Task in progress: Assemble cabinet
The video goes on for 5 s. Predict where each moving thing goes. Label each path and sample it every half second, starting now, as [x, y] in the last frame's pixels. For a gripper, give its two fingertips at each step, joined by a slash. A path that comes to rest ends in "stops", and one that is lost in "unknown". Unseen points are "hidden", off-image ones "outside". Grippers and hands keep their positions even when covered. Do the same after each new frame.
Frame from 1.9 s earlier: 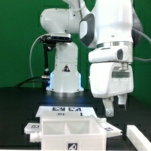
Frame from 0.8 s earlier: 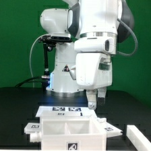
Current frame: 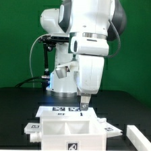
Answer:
white cabinet body: [73, 135] [73, 135] [72, 135] [71, 136] [70, 136] [77, 136] [81, 136] [87, 135] [92, 134] [97, 135] [100, 134]
white cabinet door with handle: [48, 128] [48, 128] [48, 128] [48, 128] [48, 128] [49, 127] [50, 126] stops
gripper: [83, 109]/[80, 103] [79, 112]/[76, 105] [79, 123]/[76, 114] [79, 125]/[77, 119] [76, 123]/[76, 121] [87, 123]/[87, 122] [98, 125]/[99, 124] [107, 125]/[109, 124] [112, 126]/[114, 125] [118, 128]/[121, 127] [121, 128]/[124, 127]

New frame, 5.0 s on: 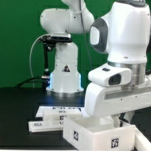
white cabinet body: [100, 134] [103, 135] [106, 136] [110, 137] stops
gripper: [121, 128]/[124, 127] [124, 130]/[127, 130] [127, 132]/[131, 132] [133, 134]/[137, 134] [124, 130]/[144, 128] [116, 105]/[138, 102] [115, 105]/[137, 101] [102, 97]/[124, 96] [102, 98]/[125, 96] [107, 99]/[121, 95] [112, 101]/[113, 94]

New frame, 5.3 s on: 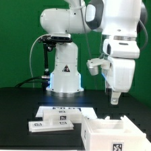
white cabinet door with handle: [107, 123] [107, 123] [107, 123] [107, 123] [107, 123] [107, 123] [106, 123] [104, 123] [100, 111] [98, 102] [99, 102]
gripper: [113, 102]/[109, 95] [121, 104]/[105, 98] [122, 106]/[101, 100] [122, 107]/[101, 101] [118, 110]/[97, 104] [115, 115]/[95, 109] [115, 122]/[94, 115] [107, 121]/[101, 118] [103, 114]/[101, 114] [101, 96]/[99, 95] [100, 97]/[98, 96]

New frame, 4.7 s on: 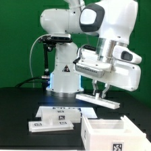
white cabinet door with handle: [98, 101] [99, 102] [101, 104] [106, 105] [111, 106] [110, 107] [109, 107] [110, 108] stops
gripper: [100, 97]/[98, 96] [99, 97]/[98, 96] [99, 98]/[98, 97] [109, 102]/[108, 101] [113, 101]/[112, 100] [111, 103]/[111, 103] [111, 103]/[110, 102] [111, 104]/[111, 103] [113, 104]/[112, 103] stops

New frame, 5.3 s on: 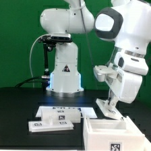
white cabinet door with handle: [109, 109] [110, 109] [111, 109] [112, 109] [112, 109] [112, 109] [113, 110] [113, 110] [113, 110] [114, 111] [116, 114]
gripper: [112, 105]/[111, 104] [114, 105]/[113, 104] [115, 104]/[115, 103] [115, 104]/[114, 104] [114, 105]/[114, 104] [114, 105]/[114, 104] [115, 106]/[114, 105] [116, 105]/[115, 105] [116, 106]/[115, 105] [117, 107]/[117, 106] [118, 109]/[118, 109]

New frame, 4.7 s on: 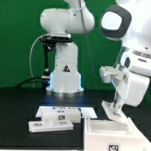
white cabinet body: [112, 139] [113, 139] [114, 140] stops
white cabinet door with handle: [115, 112] [117, 115] [119, 119] [121, 121] [123, 123] [125, 126] [125, 127] stops
gripper: [117, 108]/[117, 107] [118, 109]/[118, 109] [121, 113]/[120, 112] [122, 115]/[121, 114] [124, 119]/[124, 117] [127, 122]/[126, 121] [127, 122]/[126, 121] [129, 115]/[121, 106] [118, 100]/[108, 91] [92, 102]/[78, 92] [88, 104]/[72, 93]

